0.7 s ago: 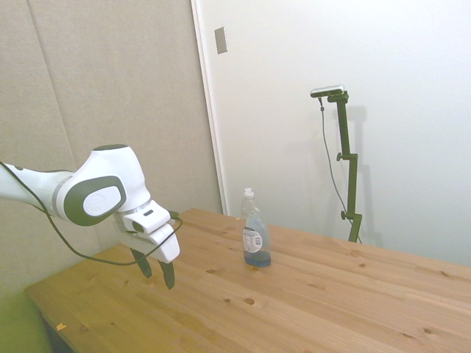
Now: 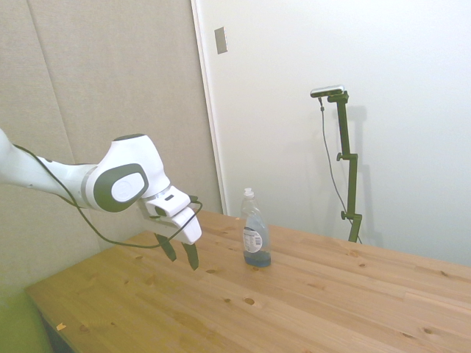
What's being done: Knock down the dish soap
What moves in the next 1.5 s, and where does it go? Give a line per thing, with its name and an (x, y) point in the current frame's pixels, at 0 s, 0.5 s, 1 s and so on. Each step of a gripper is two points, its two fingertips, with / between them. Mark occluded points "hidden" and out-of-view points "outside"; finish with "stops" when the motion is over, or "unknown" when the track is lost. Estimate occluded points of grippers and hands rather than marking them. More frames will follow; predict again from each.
gripper: (193, 263)/(174, 256) (221, 246)/(203, 240) (230, 242)/(219, 238) (236, 235)/(235, 234)

